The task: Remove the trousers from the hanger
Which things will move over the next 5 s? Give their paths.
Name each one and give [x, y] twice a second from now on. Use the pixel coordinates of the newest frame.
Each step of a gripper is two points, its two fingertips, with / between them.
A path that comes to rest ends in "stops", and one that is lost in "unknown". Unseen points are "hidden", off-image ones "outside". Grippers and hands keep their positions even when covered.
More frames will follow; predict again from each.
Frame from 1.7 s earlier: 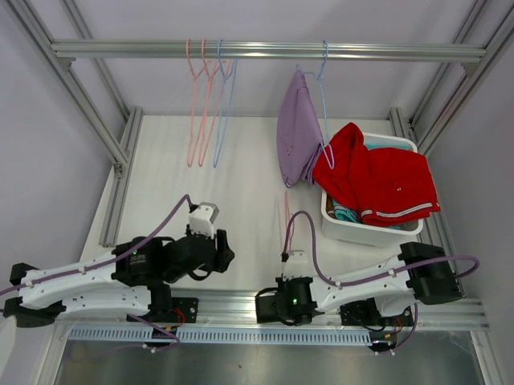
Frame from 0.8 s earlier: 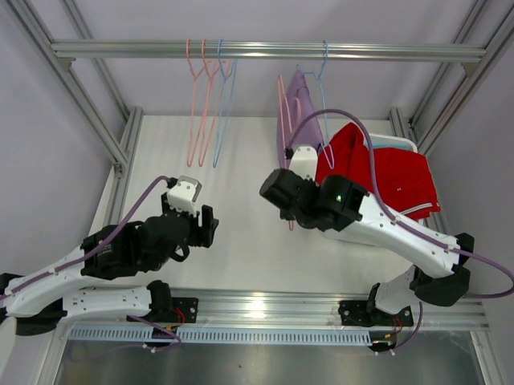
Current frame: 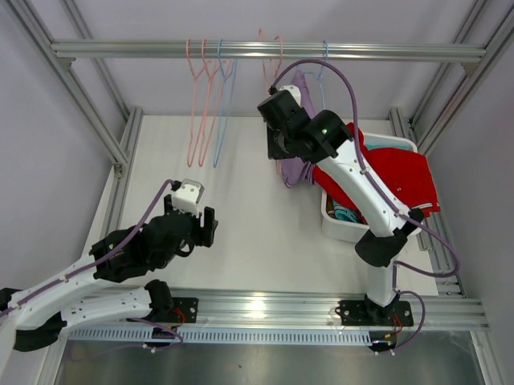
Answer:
pink wire hanger: [272, 98] [270, 96] [267, 93] [271, 86] [280, 75] [271, 90] [271, 107] [278, 108] [278, 107] [277, 106] [272, 106]
robot's left gripper: [193, 213]/[216, 221] [196, 214]/[219, 222] [196, 214]/[218, 222] [196, 214]/[219, 222] [196, 214]/[219, 222] [196, 213]/[219, 221] [195, 214]/[218, 222] [228, 179]/[249, 194] [322, 143]/[346, 152] [324, 125]/[351, 129] [325, 110]/[348, 110]
robot's right gripper: [276, 150]/[276, 150] [270, 144]/[270, 144] [269, 142]/[269, 142] [268, 142]/[268, 142] [263, 148]/[273, 147] [256, 166]/[283, 162] [261, 202]/[292, 193] [344, 185]/[374, 183] [355, 201]/[382, 199] [364, 208]/[389, 204] [358, 212]/[385, 208]

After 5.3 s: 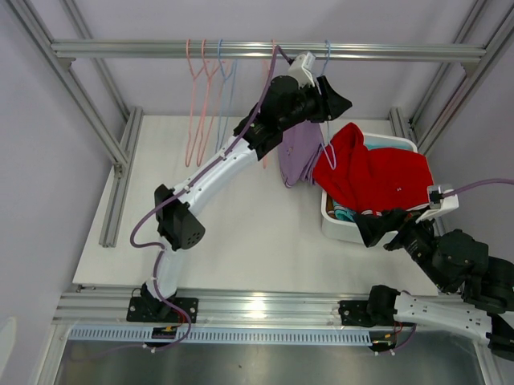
pink wire hanger: [267, 106] [279, 106] [276, 106] [274, 106] [272, 106] [269, 105] [261, 104] [263, 102] [265, 102] [267, 105] [268, 106]
blue wire hanger: [321, 109] [324, 108] [316, 110] [306, 112] [292, 119] [264, 152] [235, 180] [229, 189] [226, 194] stops
purple trousers: [301, 133] [304, 130] [306, 131] [304, 135] [300, 144] [281, 173] [263, 197] [258, 203] [255, 207] stops
robot's left gripper: [339, 104]/[350, 103] [346, 105]/[346, 105] [343, 101]/[343, 101] [328, 92]/[328, 92] [305, 121]/[305, 121] [271, 159]/[271, 159] [241, 181]/[241, 181] [234, 185]/[234, 185] [233, 187]/[233, 187] stops
robot's right gripper: [355, 213]/[382, 210] [354, 214]/[381, 211] [348, 218]/[375, 216] [344, 218]/[371, 217] [338, 221]/[365, 219] [333, 225]/[360, 223] [303, 229]/[332, 222] [271, 239]/[298, 224] [259, 243]/[284, 226] [243, 242]/[266, 224] [234, 239]/[256, 220]

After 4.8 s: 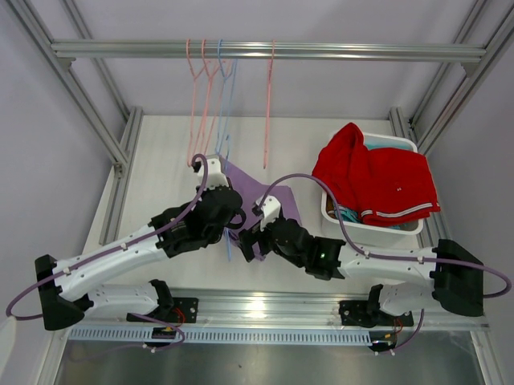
robot's right gripper: [236, 240]/[259, 221] [235, 235]/[257, 218] [233, 238]/[255, 221] [233, 236]/[256, 218] [233, 238]/[256, 220] [236, 231]/[261, 215] [237, 237]/[262, 220] [245, 241]/[269, 225] [244, 240]/[268, 224] [243, 246]/[268, 229] [248, 244]/[275, 227]

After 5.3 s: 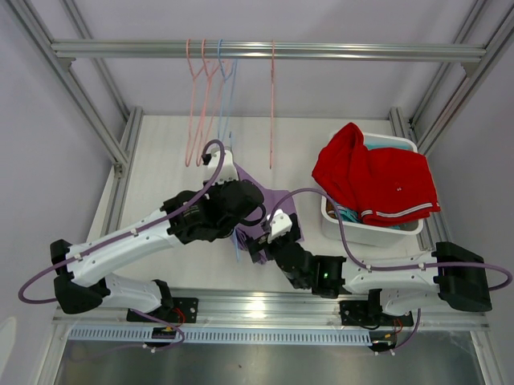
blue wire hanger: [234, 197] [235, 196] [237, 195] [238, 195] [238, 197] [233, 203] [227, 210] [223, 217] [226, 228] [230, 234] [233, 239]
purple trousers: [263, 214] [264, 214] [265, 214] [264, 214] [263, 214] [263, 216] [263, 218] [263, 221] [264, 230] [264, 234] [264, 237]
robot's left gripper: [236, 192]/[236, 192] [236, 190]/[236, 190] [239, 190]/[239, 190] [240, 190]/[240, 190] [242, 191]/[242, 191] [246, 193]/[246, 193] [234, 200]/[234, 200] [217, 217]/[217, 217] [217, 230]/[217, 230] [231, 235]/[231, 235] [233, 235]/[233, 235]
robot's right gripper: [248, 235]/[275, 219] [242, 236]/[268, 219] [241, 234]/[267, 217] [240, 227]/[266, 212] [237, 226]/[262, 210] [241, 214]/[246, 211] [248, 209]/[248, 209] [262, 211]/[262, 211] [273, 218]/[275, 217] [276, 238]/[292, 234] [268, 249]/[287, 243]

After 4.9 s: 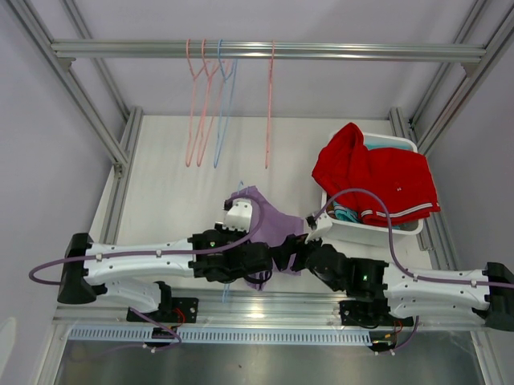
blue wire hanger: [233, 239] [233, 240] [229, 239] [228, 239] [226, 239] [229, 234] [231, 231] [231, 229] [237, 223] [225, 234] [221, 240]
purple trousers: [264, 237] [263, 239] [263, 241] [264, 242] [262, 242] [271, 235] [285, 223] [298, 205] [315, 199] [391, 196] [419, 202]
robot's left gripper: [233, 235]/[233, 235] [233, 236]/[233, 236] [230, 235]/[230, 235] [229, 234]/[229, 234] [227, 236]/[227, 236] [216, 238]/[216, 238] [213, 239]/[213, 239] [213, 238]/[213, 238] [219, 235]/[219, 235] [217, 237]/[217, 237] [218, 239]/[218, 239]
robot's right gripper: [269, 249]/[288, 244] [251, 235]/[270, 233] [229, 239]/[250, 237] [230, 243]/[235, 243] [232, 240]/[232, 240] [263, 221]/[263, 221] [292, 204]/[292, 204] [331, 179]/[331, 179] [371, 153]/[371, 153] [451, 153]/[451, 153] [444, 169]/[444, 169]

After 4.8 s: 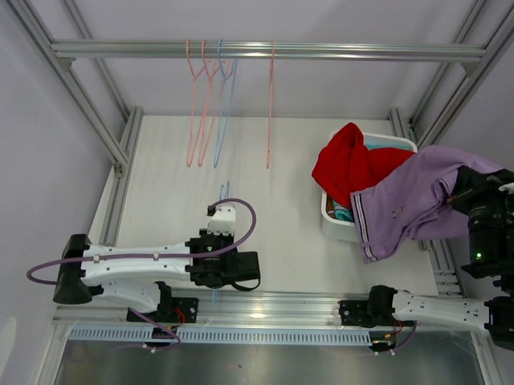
blue wire hanger: [221, 239] [221, 241] [220, 244] [217, 248] [215, 252] [213, 255] [213, 256] [219, 254] [221, 246] [219, 245] [213, 232]
purple trousers: [421, 201] [415, 204] [408, 203] [400, 200] [393, 195] [385, 188] [381, 189] [381, 190] [381, 190] [380, 195] [379, 194]
robot's left gripper: [217, 239]/[217, 239] [218, 241]/[218, 241] [218, 242]/[218, 242] [216, 245]/[216, 245] [212, 248]/[212, 248] [210, 250]/[210, 250] [210, 251]/[210, 251] [216, 251]/[216, 251] [217, 245]/[217, 245] [215, 245]/[215, 245] [216, 239]/[216, 239]
robot's right gripper: [465, 165]/[465, 165] [419, 179]/[419, 179] [405, 168]/[405, 168] [391, 150]/[391, 150] [386, 146]/[386, 146] [369, 151]/[369, 151] [371, 128]/[386, 140] [378, 124]/[386, 129] [390, 153]/[390, 153] [379, 196]/[379, 196] [379, 178]/[379, 178]

